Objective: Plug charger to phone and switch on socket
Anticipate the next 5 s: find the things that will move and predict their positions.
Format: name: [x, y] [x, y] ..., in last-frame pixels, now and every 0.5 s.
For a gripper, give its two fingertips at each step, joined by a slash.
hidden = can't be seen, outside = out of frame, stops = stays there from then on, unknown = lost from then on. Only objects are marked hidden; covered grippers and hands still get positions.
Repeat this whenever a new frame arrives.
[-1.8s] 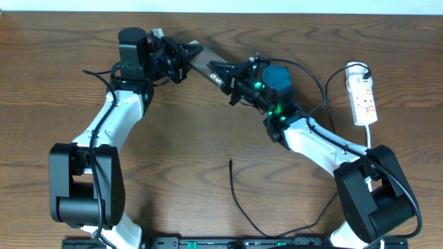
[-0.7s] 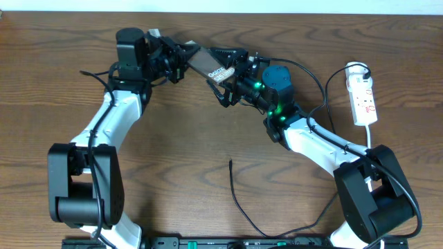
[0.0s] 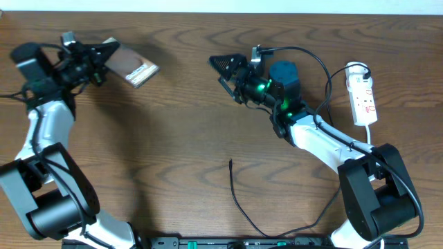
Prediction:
Galaxy smartphone: [129, 63] [129, 67] [129, 71] stops
robot's left gripper: [117, 46]/[117, 45] [121, 51]/[121, 51] stops
robot's right gripper: [211, 62]/[219, 80] [218, 70]/[245, 84] [223, 110]/[256, 117] [208, 150]/[241, 151] [218, 166]/[250, 166] [217, 171]/[244, 171] [220, 166]/[239, 166] [224, 169]/[237, 169] [227, 170]/[233, 170] stops

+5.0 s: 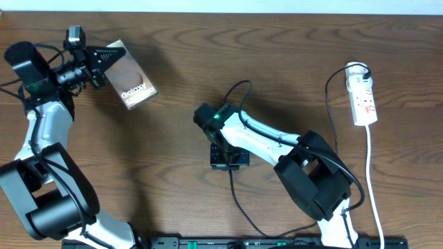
Galaxy smartphone: [129, 74] [129, 74] [129, 74] [129, 75] [143, 76] [146, 76] stops
black charger cable: [305, 163] [303, 160] [287, 152] [274, 145] [272, 141] stops
robot's left gripper: [124, 52]/[124, 51] [124, 52]/[124, 51] [124, 52]/[124, 51] [126, 52]/[125, 51] [144, 52]/[144, 52] stops
robot's right gripper: [230, 170]/[231, 170] [228, 163]/[228, 163] [181, 139]/[181, 139] [175, 135]/[175, 135] [169, 126]/[169, 126] [169, 125]/[169, 125] stops

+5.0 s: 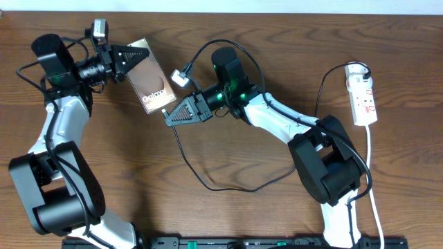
Galaxy smartphone: [149, 76] [149, 76] [150, 77] [149, 76] [149, 75] [148, 74] [148, 73] [149, 75] [148, 78] [136, 99] [125, 119]
robot's left gripper: [147, 52]/[147, 52] [148, 53]/[148, 53] [148, 53]/[148, 53] [148, 53]/[148, 53] [147, 52]/[147, 52] [147, 51]/[147, 51] [146, 50]/[146, 50] [149, 53]/[149, 52] [148, 54]/[148, 54] [126, 82]/[126, 81] [115, 106]/[116, 105]
robot's right gripper: [167, 122]/[167, 122] [167, 122]/[167, 122] [167, 122]/[167, 122] [167, 121]/[167, 121] [165, 118]/[165, 118] [165, 117]/[165, 117] [166, 114]/[166, 114] [166, 106]/[169, 105] [166, 104]/[171, 103] [181, 90]/[186, 91] [182, 90]/[186, 91]

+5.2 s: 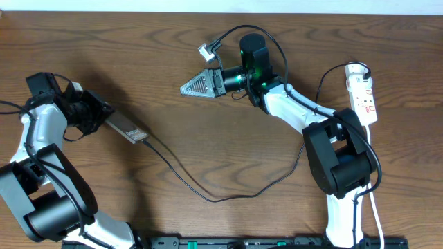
Galaxy smartphone: [122, 124] [125, 130] [128, 132] [128, 132] [132, 131] [135, 131] [139, 129] stops
robot's left gripper: [112, 110]/[113, 109] [120, 121]/[120, 120] [119, 120]/[120, 120] [119, 121]/[119, 120] [119, 124]/[121, 119] [119, 126]/[123, 118] [119, 128]/[124, 118] [122, 127]/[129, 111] [112, 109]/[122, 88] [106, 92]/[119, 74] [106, 91]/[119, 73]
robot's right gripper: [182, 90]/[186, 92] [182, 91]/[186, 91] [182, 91]/[186, 91] [182, 91]/[186, 91] [182, 91]/[186, 91] [182, 91]/[186, 91] [182, 91]/[186, 92] [182, 91]/[186, 93] [183, 95]/[189, 98] [203, 106]/[223, 116] [264, 47]/[294, 56]

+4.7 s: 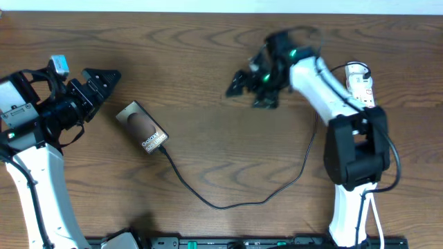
robot's right gripper: [228, 93]/[253, 104] [305, 28]/[335, 41] [400, 36]/[426, 58] [391, 68]/[415, 85] [368, 84]/[388, 98] [359, 81]/[378, 90] [353, 76]/[373, 86] [353, 76]/[373, 86] [351, 78]/[371, 88] stops

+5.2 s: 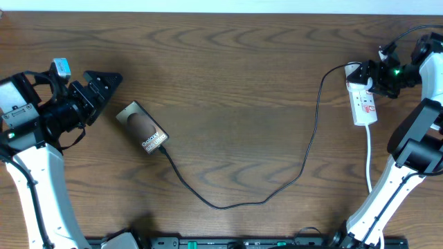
robot's left gripper: [108, 95]/[121, 76] [108, 95]/[121, 76] [108, 95]/[121, 76] [108, 95]/[121, 76] [108, 95]/[121, 76] [108, 95]/[121, 76] [108, 95]/[121, 76] [108, 95]/[121, 76] [113, 117]/[138, 99] [110, 121]/[144, 114] [112, 133]/[144, 130]
robot's right gripper: [348, 79]/[368, 90] [346, 78]/[366, 89] [346, 78]/[367, 92] [369, 78]/[396, 95] [379, 65]/[409, 84] [389, 47]/[429, 64] stops

